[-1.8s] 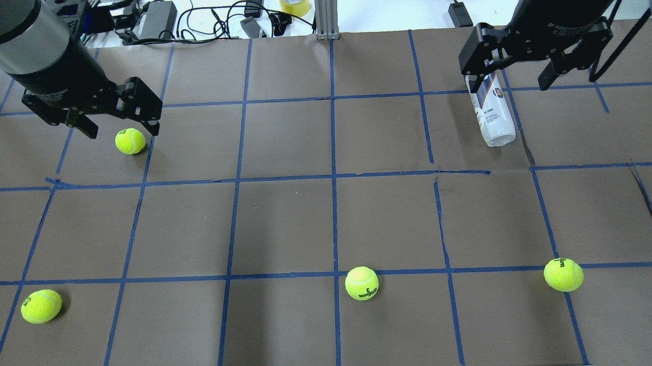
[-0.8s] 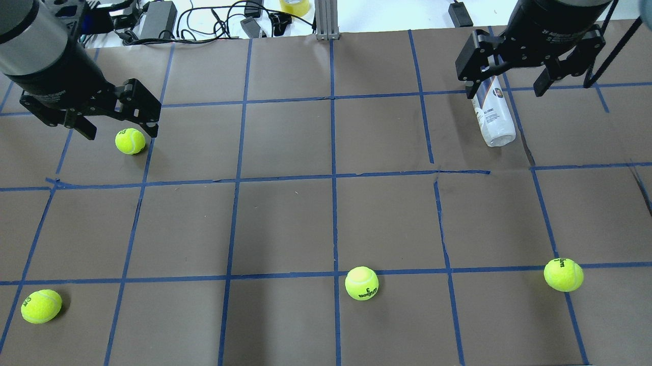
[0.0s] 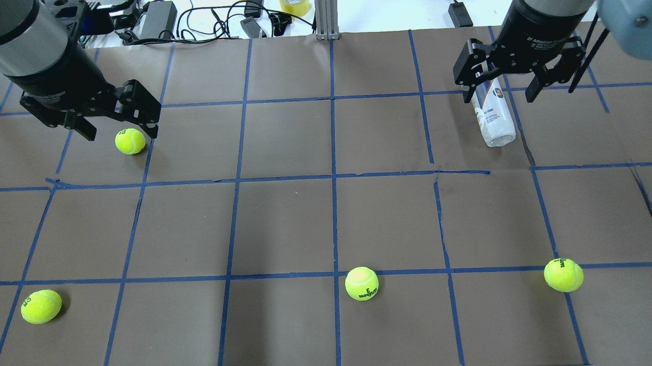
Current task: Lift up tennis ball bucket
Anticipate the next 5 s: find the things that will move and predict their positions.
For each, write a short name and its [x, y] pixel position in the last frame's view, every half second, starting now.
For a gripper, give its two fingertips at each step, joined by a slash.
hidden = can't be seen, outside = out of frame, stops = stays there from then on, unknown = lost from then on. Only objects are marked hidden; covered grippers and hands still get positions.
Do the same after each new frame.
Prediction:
white and navy tennis ball can: [490, 106] [490, 106] [490, 106] [490, 106] [490, 106] [490, 106] [490, 105] [487, 99] [454, 94] [405, 97] [363, 105]
robot's left gripper: [97, 136]/[154, 133] [97, 137]/[154, 134] [98, 137]/[154, 134] [98, 137]/[155, 134] [98, 137]/[154, 134] [98, 139]/[155, 136] [99, 141]/[156, 138] [99, 141]/[155, 138] [98, 140]/[154, 137] [96, 139]/[152, 136] [79, 138]/[135, 131]
robot's right gripper: [469, 97]/[526, 97] [491, 82]/[539, 82] [486, 86]/[525, 82] [480, 95]/[515, 91] [473, 104]/[506, 100] [471, 110]/[503, 107] [472, 111]/[501, 107] [474, 107]/[496, 104] [437, 102]/[461, 95] [390, 110]/[410, 95] [358, 119]/[370, 98]

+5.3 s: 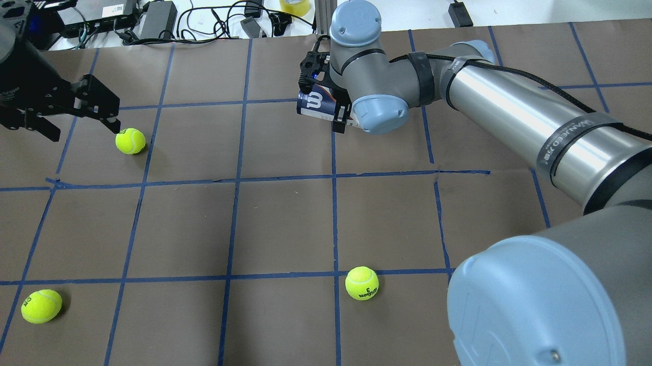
white and navy tennis ball can: [343, 111] [322, 127] [301, 147] [290, 158] [289, 162] stops
robot's left gripper: [61, 137]/[117, 129] [58, 138]/[114, 131] [59, 139]/[114, 132] [60, 139]/[115, 131] [63, 138]/[117, 131] [74, 135]/[126, 127] [76, 135]/[128, 127] [104, 149]/[150, 140] [157, 151]/[194, 138] [193, 157]/[222, 141] [214, 163]/[239, 146]
robot's right gripper: [341, 126]/[347, 102] [323, 144]/[321, 119] [303, 163]/[299, 139] [290, 175]/[286, 151] [292, 179]/[288, 149] [293, 174]/[290, 141] [314, 144]/[315, 109] [367, 106]/[378, 73] [417, 91]/[437, 60] [451, 91]/[486, 63] [460, 76]/[510, 58]

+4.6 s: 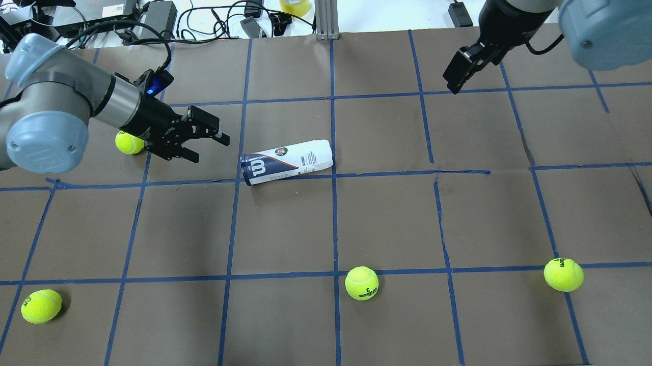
white and navy tennis ball can: [287, 164] [287, 164] [287, 164] [287, 164] [285, 159] [278, 148] [272, 137] [265, 129] [257, 121] [255, 115] [260, 112]
robot's left gripper: [199, 158]/[227, 142] [217, 163]/[241, 147] [234, 165]/[256, 149] [243, 170]/[265, 155] [250, 169]/[266, 158] [255, 155]/[261, 151] [254, 126]/[256, 124] [245, 102]/[245, 102] [245, 95]/[245, 95] [261, 101]/[261, 101] [259, 103]/[276, 103]
robot's right gripper: [453, 88]/[491, 62] [462, 74]/[514, 59] [461, 81]/[517, 73] [460, 89]/[515, 83] [459, 90]/[516, 91] [457, 92]/[513, 94] [455, 94]/[510, 96] [457, 92]/[514, 95] [457, 96]/[513, 98] stops

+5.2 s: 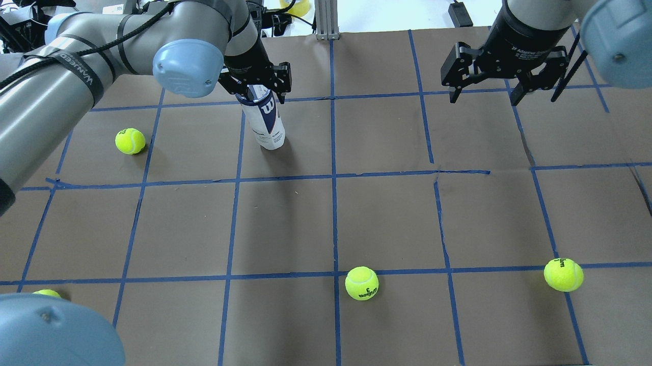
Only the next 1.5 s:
robot's left gripper: [255, 101]/[279, 100] [231, 87]/[274, 84] [166, 80]/[214, 80] [129, 106]/[180, 104]

